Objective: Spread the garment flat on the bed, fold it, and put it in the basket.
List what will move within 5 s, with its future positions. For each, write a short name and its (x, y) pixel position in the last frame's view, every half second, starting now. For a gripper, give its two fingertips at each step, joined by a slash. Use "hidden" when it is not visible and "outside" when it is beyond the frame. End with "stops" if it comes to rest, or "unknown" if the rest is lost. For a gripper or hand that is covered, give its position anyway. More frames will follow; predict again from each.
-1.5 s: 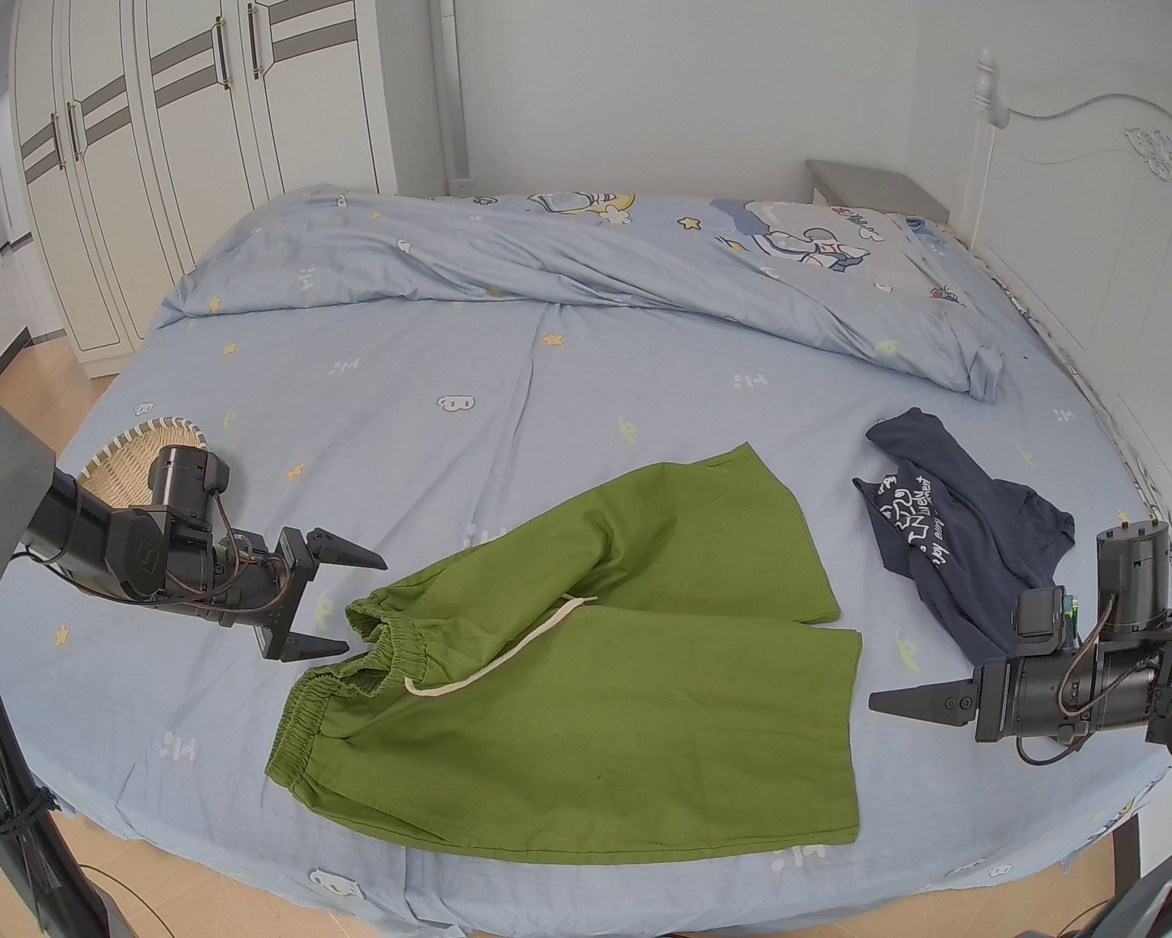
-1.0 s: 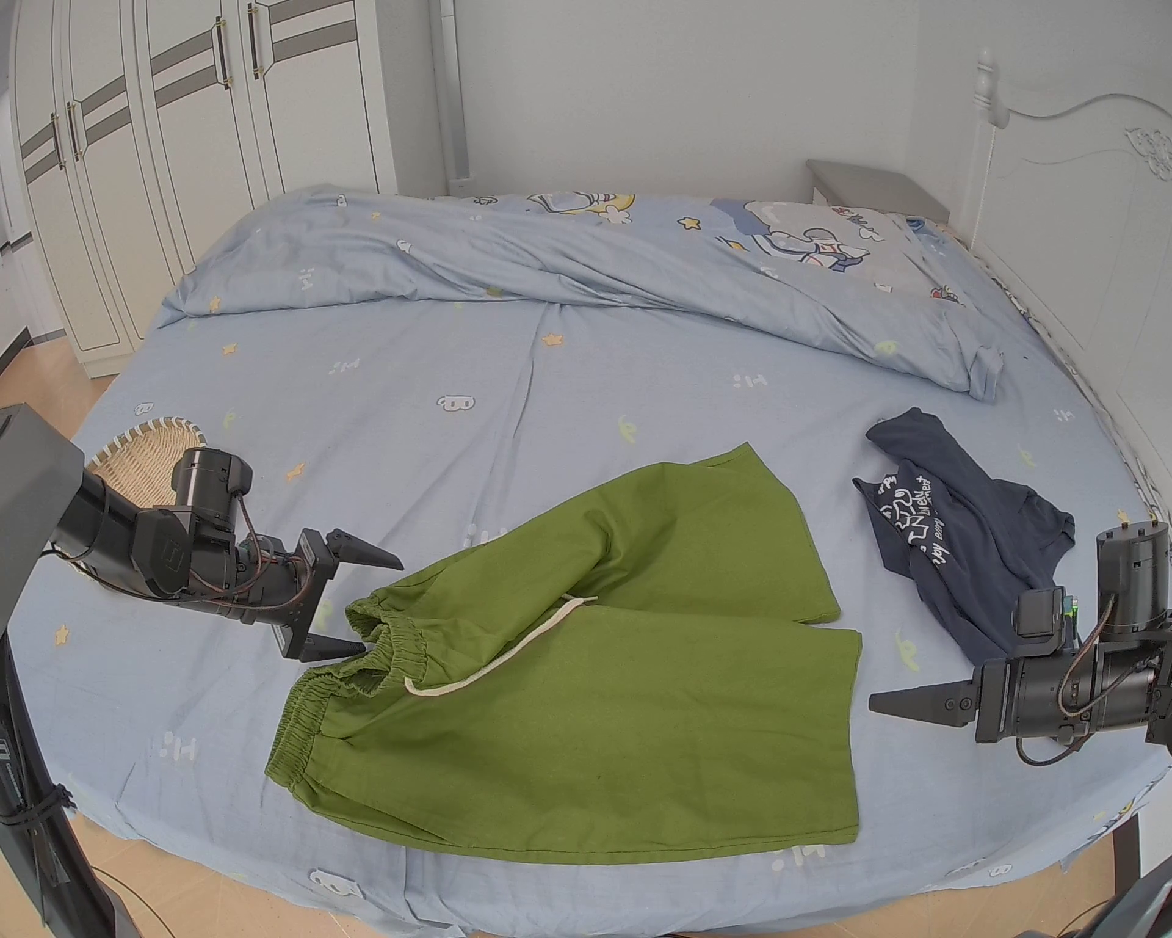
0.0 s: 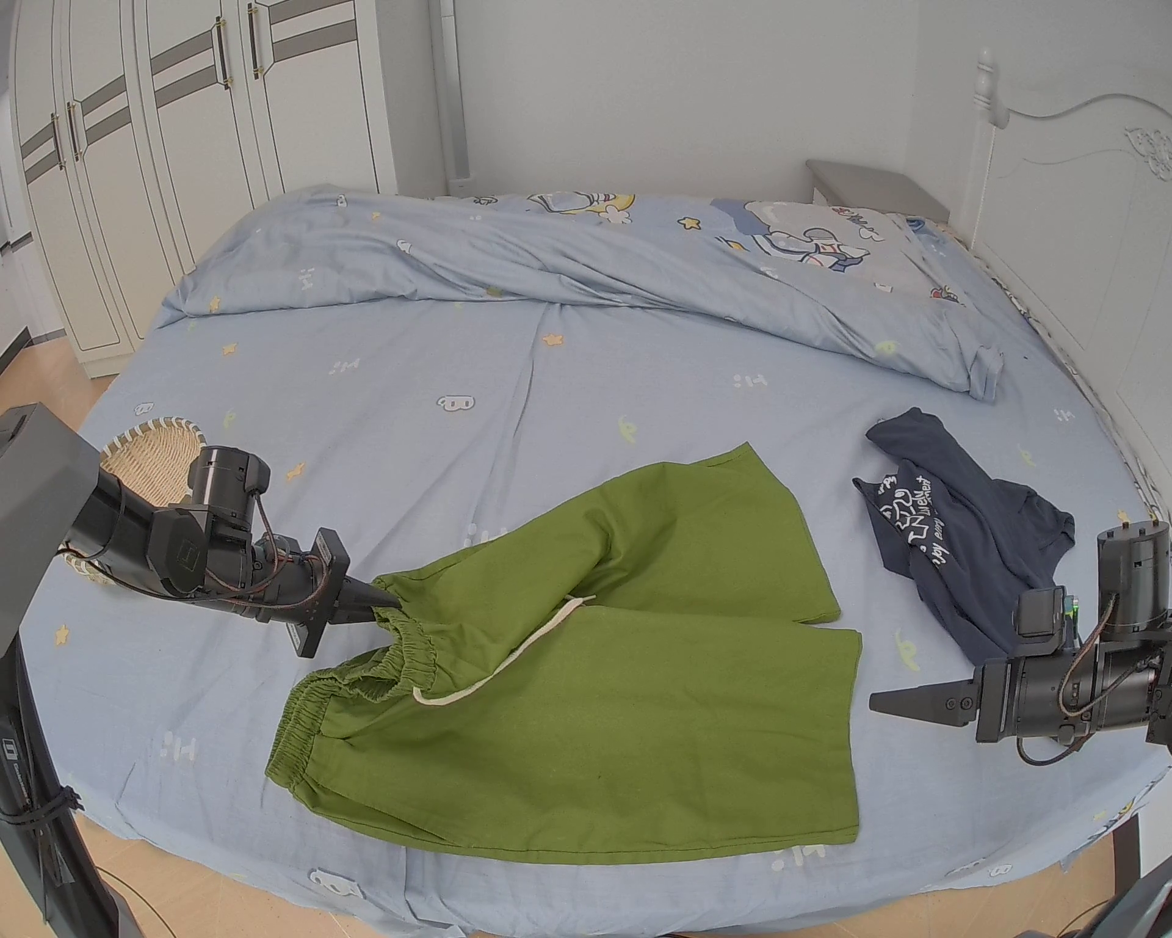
green drawstring shorts: (597, 676) (589, 664) (581, 652) stops
left gripper: (401, 603)/(394, 610) (391, 548)/(385, 555) (381, 494)/(375, 500) (370, 450)/(365, 455) (365, 433)/(342, 470) (373, 474)/(335, 539) (378, 566)/(334, 633) (355, 663)/(308, 719) (345, 682)/(298, 730) stops
right gripper: (870, 700)/(873, 705) (857, 634)/(861, 639) (845, 569)/(849, 573) (832, 514)/(836, 518) (825, 507)/(829, 511) (823, 517)/(827, 521) (825, 551)/(829, 555) (829, 624)/(836, 628) (790, 629)/(812, 633) (778, 610)/(803, 615) (787, 562)/(827, 591)

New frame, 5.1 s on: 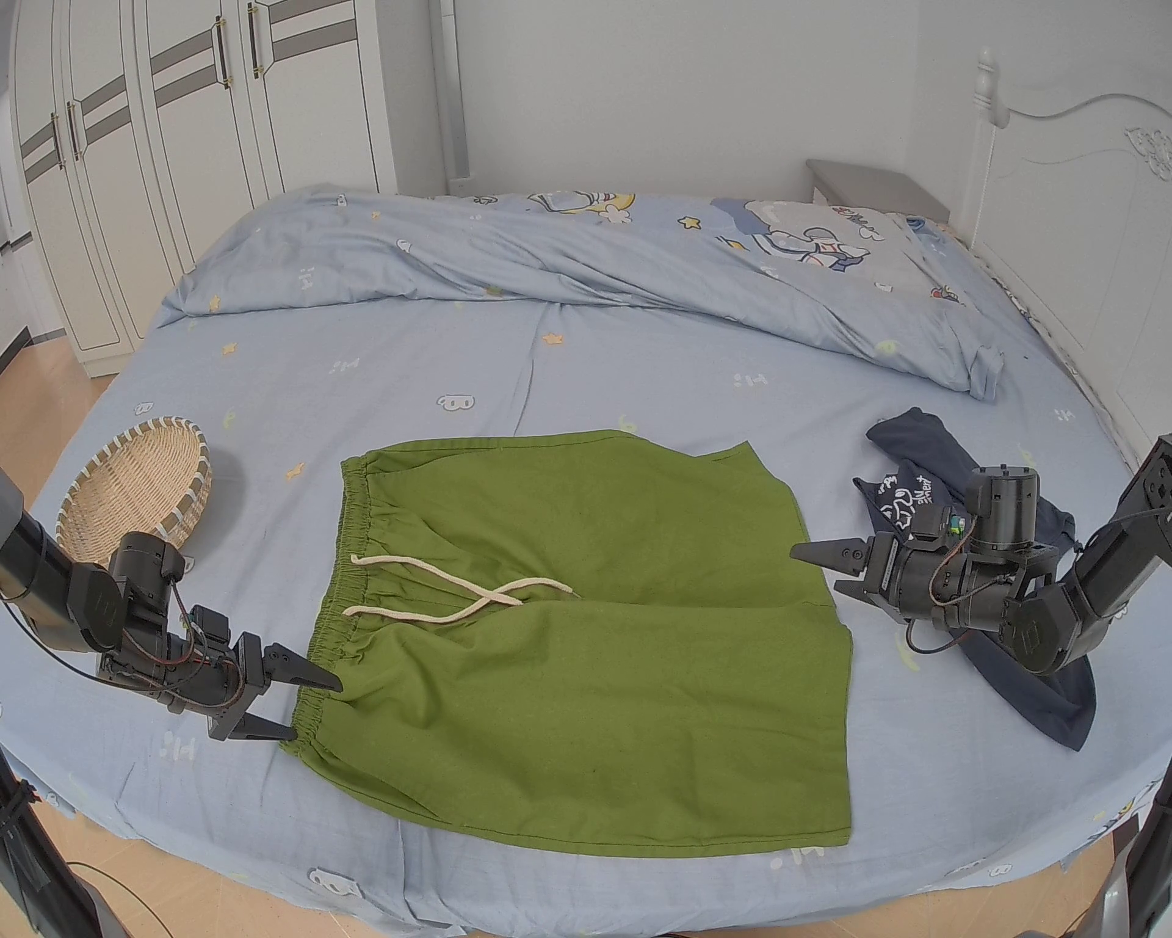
green drawstring shorts: (575, 647) (575, 647) (575, 647) (575, 647) (575, 647) (575, 647) (575, 647) (575, 647) (579, 675) (586, 716) (586, 716)
left gripper: (342, 687)/(299, 735) (344, 688)/(300, 736) (344, 690)/(300, 737) (343, 690)/(298, 738) (344, 695)/(299, 737) (348, 725)/(311, 746) (360, 756)/(324, 765) (366, 762)/(329, 764) (370, 772)/(336, 770) (369, 774)/(337, 772) (357, 768)/(326, 769)
right gripper: (789, 551)/(833, 586) (763, 580)/(810, 610) (748, 605)/(787, 626) (779, 593)/(823, 622) (809, 474)/(860, 509) (798, 413)/(845, 433) (768, 511)/(811, 514) (775, 443)/(819, 451) (789, 392)/(833, 406) (777, 404)/(821, 419) (753, 452)/(798, 462)

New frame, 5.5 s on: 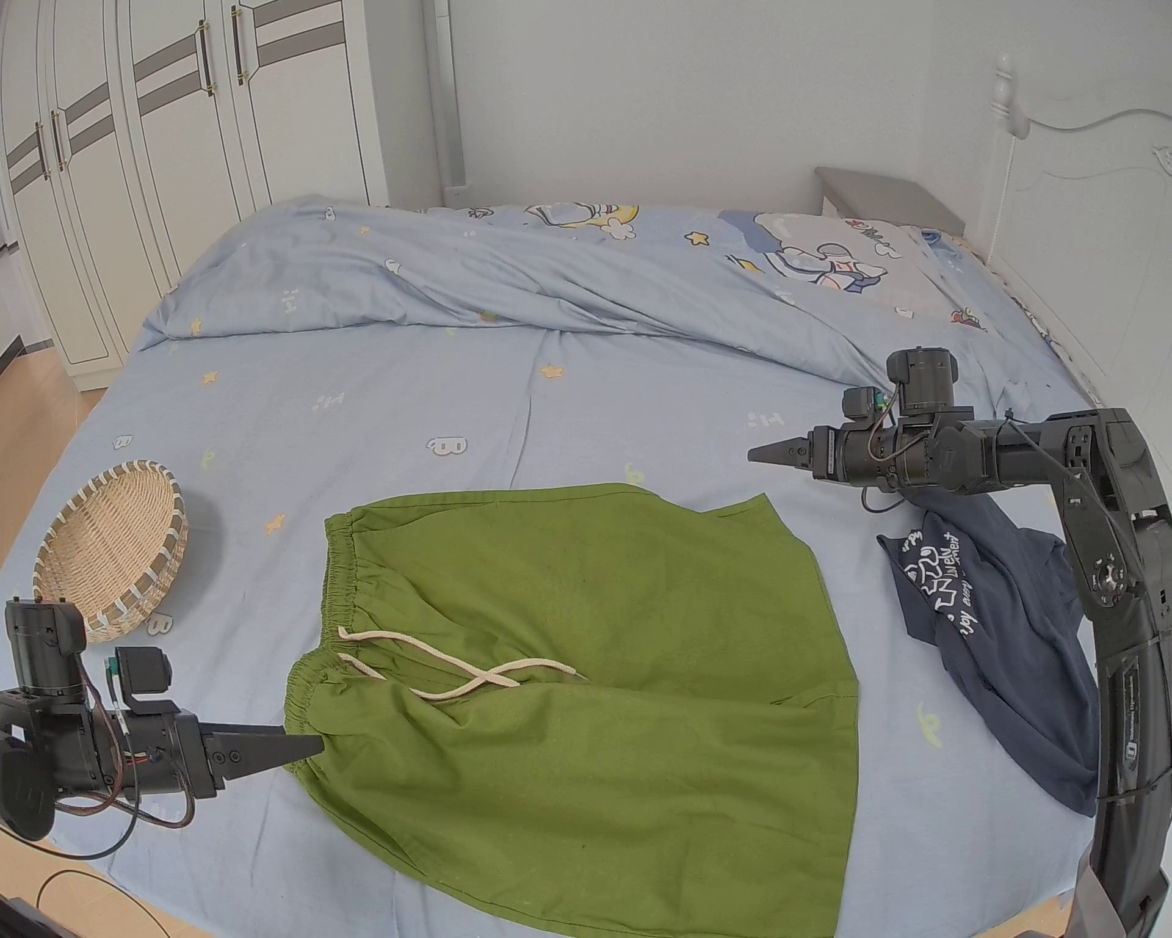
green drawstring shorts: (586, 716) (586, 716) (586, 716) (588, 714) (597, 705) (595, 709) (595, 709) (595, 709) (602, 691) (620, 664) (639, 652)
left gripper: (324, 744)/(293, 735) (313, 747)/(278, 733) (314, 749)/(280, 734) (315, 749)/(280, 735) (317, 753)/(282, 737) (313, 738)/(278, 725) (317, 750)/(282, 740) (321, 762)/(285, 755) (321, 764)/(280, 753) (320, 768)/(277, 753) (328, 739)/(284, 727)
right gripper: (747, 454)/(793, 463) (721, 498)/(767, 504) (740, 504)/(762, 508) (762, 500)/(767, 502) (782, 471)/(787, 473) (767, 471)/(802, 475) (819, 537)/(850, 544) (871, 602)/(897, 614) (891, 614)/(902, 620) (894, 618)/(900, 622) (904, 660)/(910, 664)

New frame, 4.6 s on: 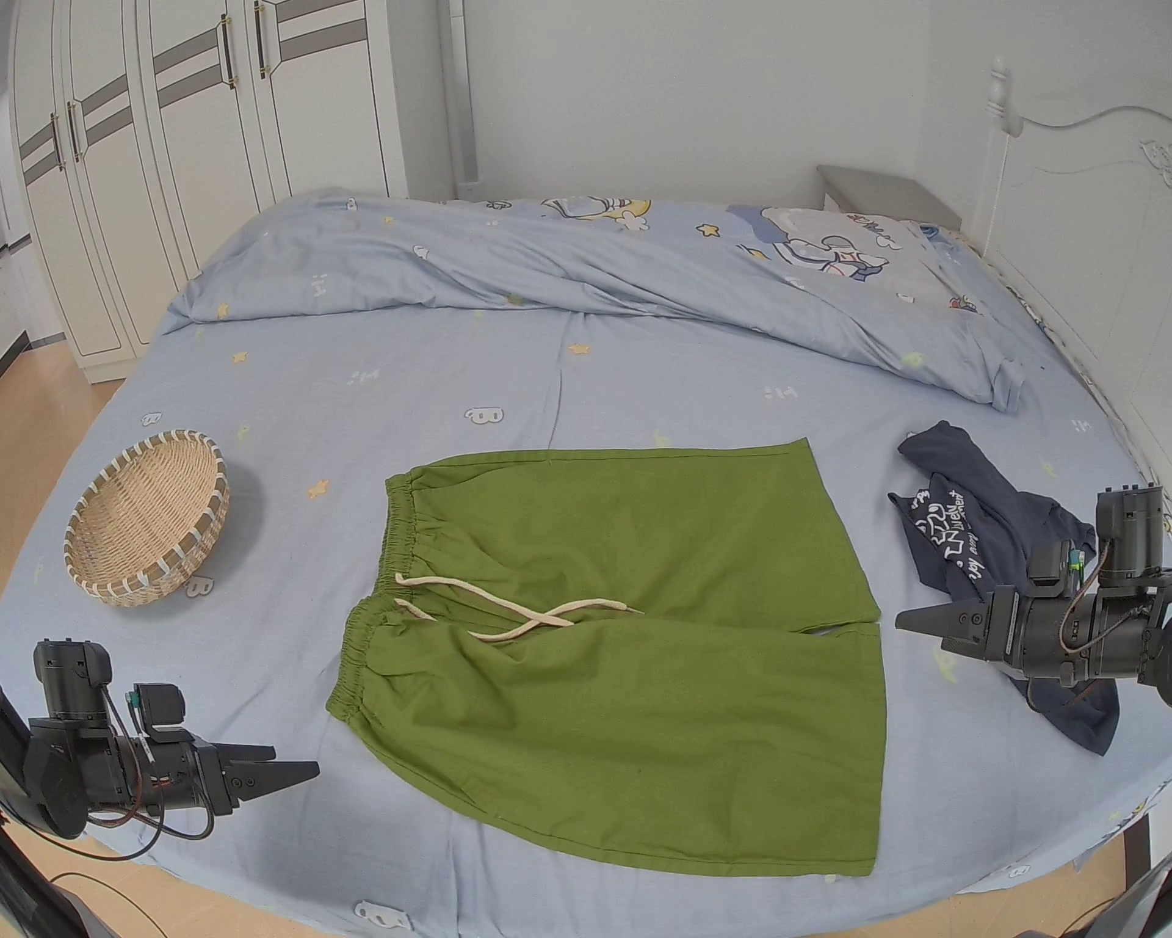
green drawstring shorts: (624, 658) (643, 651) (650, 649) (650, 649) (650, 649) (650, 649) (648, 649) (644, 651) stops
left gripper: (320, 769)/(276, 753) (330, 732)/(286, 720) (357, 694)/(316, 684) (390, 683)/(351, 668) (413, 695)/(374, 676) (417, 715)/(378, 697) (409, 710)/(385, 699) (393, 719)/(387, 719) (390, 731)/(385, 731) stops
right gripper: (894, 619)/(899, 623) (907, 670)/(912, 674) (924, 719)/(930, 722) (939, 739)/(944, 741) (949, 741)/(952, 743) (949, 743)/(952, 746) (949, 745)/(952, 748) (940, 770)/(944, 772) (917, 826)/(923, 828) (881, 832)/(906, 826) (855, 848)/(897, 832)

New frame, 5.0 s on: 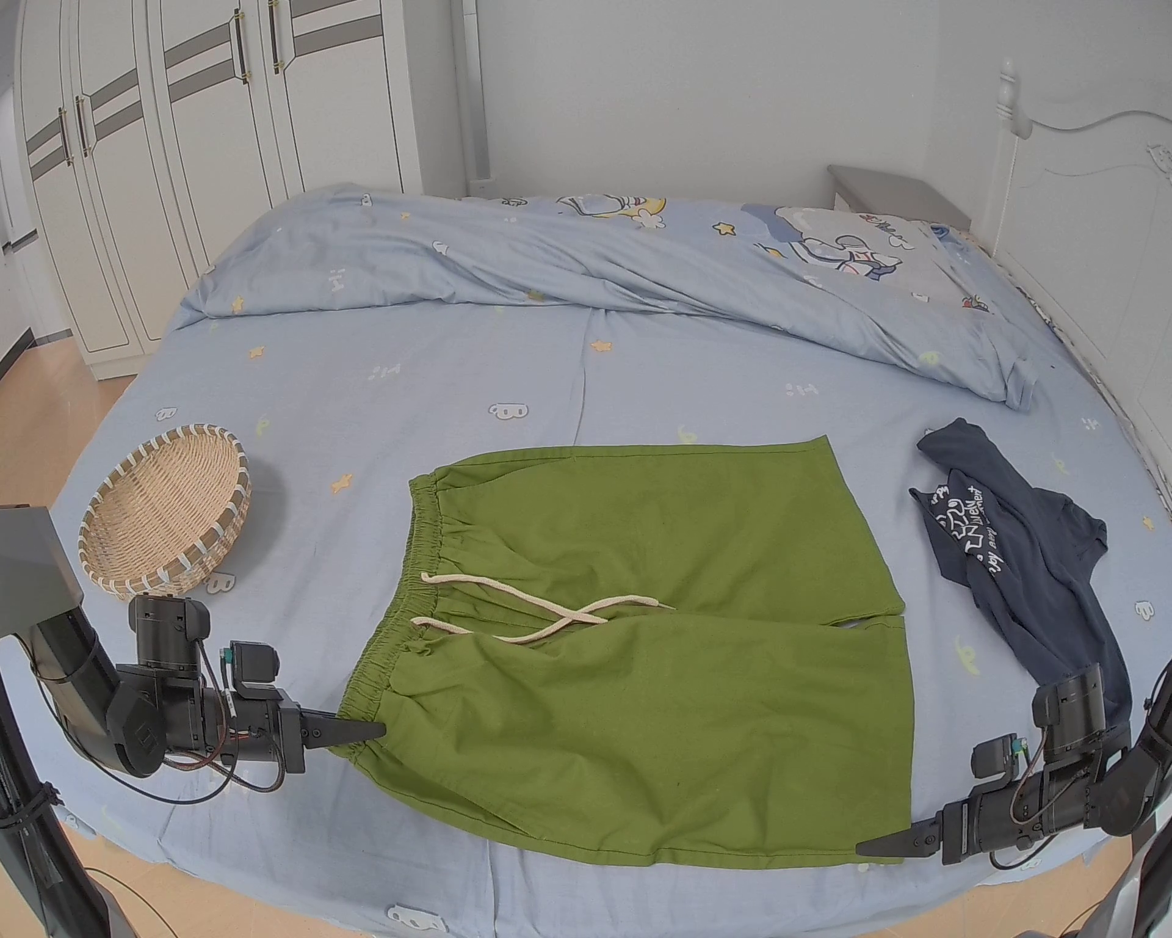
green drawstring shorts: (639, 654) (639, 654) (638, 655) (638, 665) (639, 673) (644, 626) (656, 568) (659, 546) stops
left gripper: (386, 729)/(381, 729) (386, 729)/(381, 729) (380, 729)/(375, 729) (372, 746)/(367, 746) (372, 758)/(367, 758) (390, 693)/(385, 694) (398, 562)/(393, 564) (404, 493)/(398, 496) (417, 484)/(411, 488) stops
right gripper: (855, 848)/(897, 832) (848, 851)/(882, 839) (860, 837)/(874, 834) (876, 814)/(882, 816) (903, 784)/(909, 786) (932, 631)/(938, 635) (921, 502)/(927, 506) (897, 442)/(902, 446) (880, 436)/(885, 439) (875, 425)/(880, 429) (862, 410)/(867, 414)

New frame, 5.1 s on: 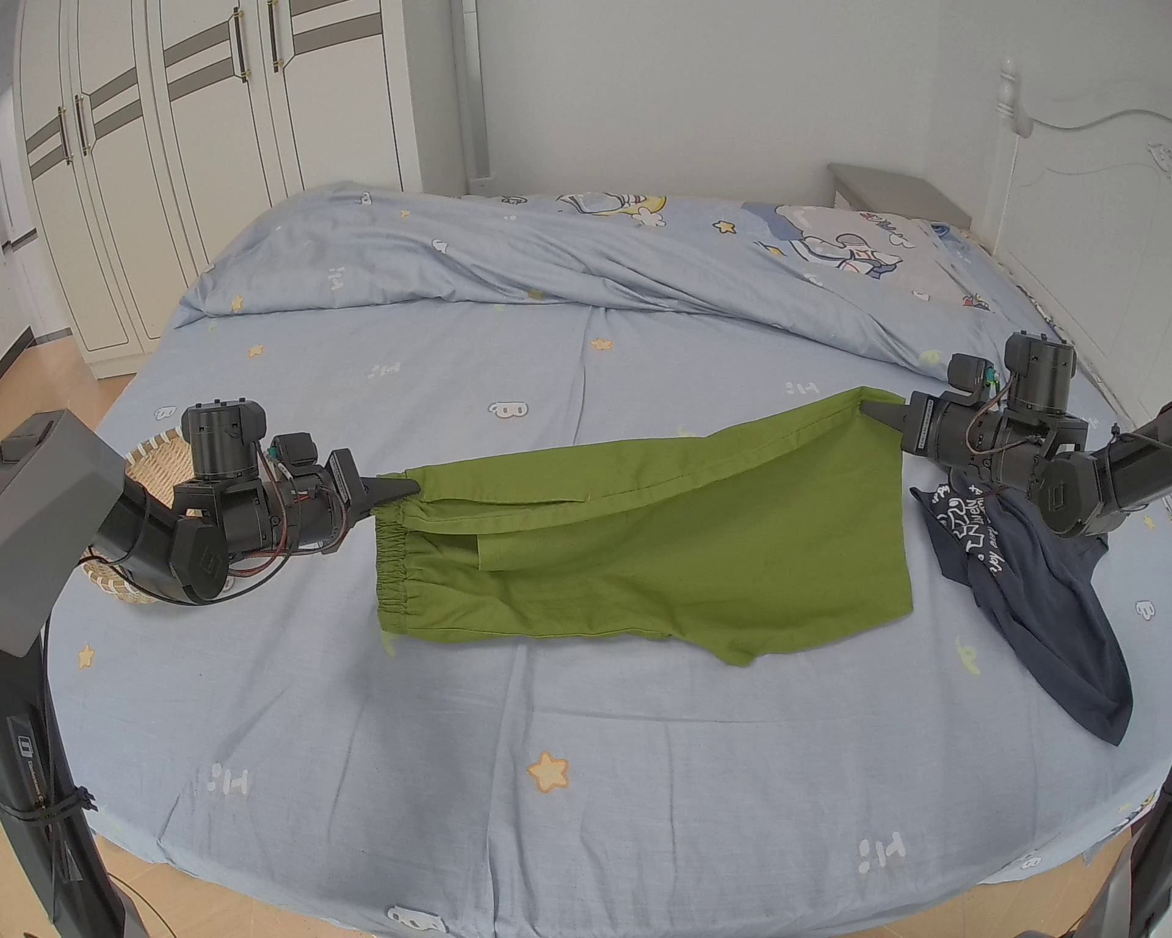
green drawstring shorts: (657, 537) (643, 555) (643, 551) (643, 547) (643, 544) (642, 544) (641, 544) (641, 544) (639, 546) stops
left gripper: (421, 486)/(416, 489) (430, 465)/(401, 502) (433, 495)/(400, 537) (436, 526)/(398, 573) (437, 553)/(400, 599) (433, 568)/(414, 591) (430, 580)/(424, 584) (428, 576)/(422, 580) stops
right gripper: (859, 407)/(864, 410) (824, 396)/(868, 420) (844, 425)/(884, 452) (865, 453)/(901, 485) (879, 479)/(912, 513) (872, 491)/(904, 525) (862, 506)/(895, 540) (839, 535)/(879, 562) (812, 550)/(858, 568) (821, 562)/(851, 576) (840, 578)/(847, 581)

